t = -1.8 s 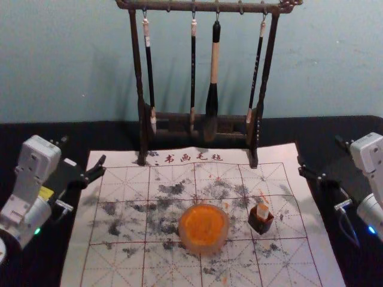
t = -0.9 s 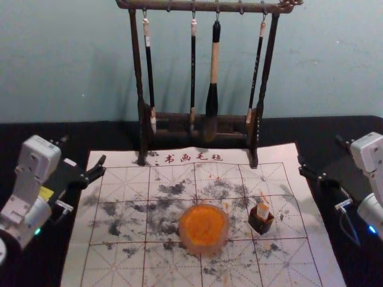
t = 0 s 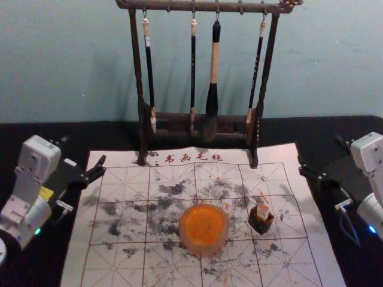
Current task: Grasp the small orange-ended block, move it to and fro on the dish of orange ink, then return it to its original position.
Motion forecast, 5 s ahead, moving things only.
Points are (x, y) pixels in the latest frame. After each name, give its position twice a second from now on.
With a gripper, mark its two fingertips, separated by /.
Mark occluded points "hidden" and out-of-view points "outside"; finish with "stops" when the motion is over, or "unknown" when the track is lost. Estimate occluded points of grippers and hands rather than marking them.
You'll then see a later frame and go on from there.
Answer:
robot's right gripper: (302, 156)/(336, 137) (299, 153)/(334, 134) (281, 163)/(314, 138) (258, 202)/(285, 173) (252, 218)/(277, 189) (250, 219)/(275, 192) (251, 219)/(276, 193) (252, 217)/(273, 195) (259, 210)/(267, 201) (264, 208)/(266, 205) (264, 208)/(266, 205)

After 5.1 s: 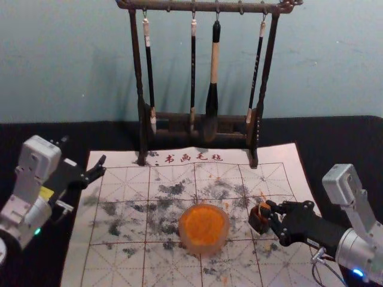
small orange ink block: (263, 215) (265, 207) (259, 193) (233, 197) (209, 219) (194, 225) (193, 219) (203, 208) (210, 215) (204, 224) (201, 217)
robot's right gripper: (264, 207)/(267, 204) (267, 200)/(270, 197) (265, 177)/(268, 175) (234, 188)/(236, 185) (210, 210)/(212, 206) (192, 217)/(193, 213) (190, 211)/(192, 207) (202, 198)/(204, 194) (209, 206)/(211, 202) (203, 218)/(205, 214) (195, 211)/(197, 207)

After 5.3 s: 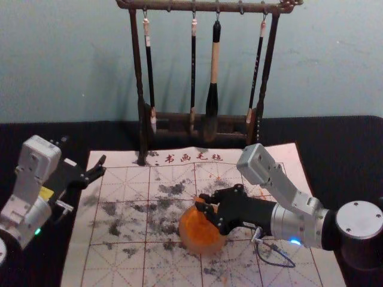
small orange ink block: (200, 211) (211, 209) (213, 219) (201, 227) (194, 220) (202, 209) (211, 211) (211, 220) (202, 226) (201, 215) (209, 208)
robot's right gripper: (198, 202)/(200, 198) (208, 200)/(210, 196) (212, 211)/(214, 207) (198, 220)/(200, 216) (190, 212)/(192, 208) (199, 197)/(201, 194) (210, 203)/(212, 199) (210, 213)/(212, 209) (199, 218)/(201, 214) (198, 208)/(200, 204) (203, 201)/(205, 198)

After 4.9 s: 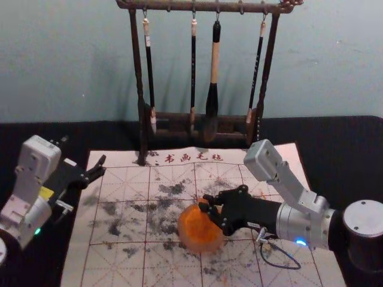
small orange ink block: (204, 211) (230, 194) (270, 188) (269, 199) (268, 207) (265, 205) (262, 203) (260, 208) (259, 213) stops
robot's right gripper: (202, 202)/(204, 199) (228, 185)/(230, 182) (270, 178)/(273, 175) (274, 186)/(277, 184) (267, 198)/(270, 196) (261, 197)/(264, 194) (260, 192)/(263, 189) (258, 197)/(261, 194) (258, 203)/(260, 200) stops

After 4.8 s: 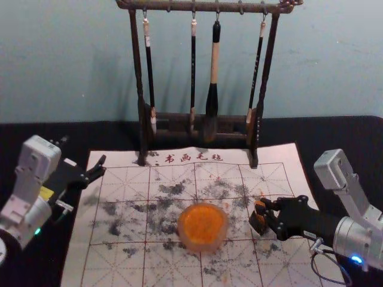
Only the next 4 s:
robot's right gripper: (259, 205)/(262, 202) (256, 207)/(262, 200) (250, 212)/(267, 194) (247, 213)/(271, 187) (271, 172)/(303, 151) (293, 190)/(327, 173) stops

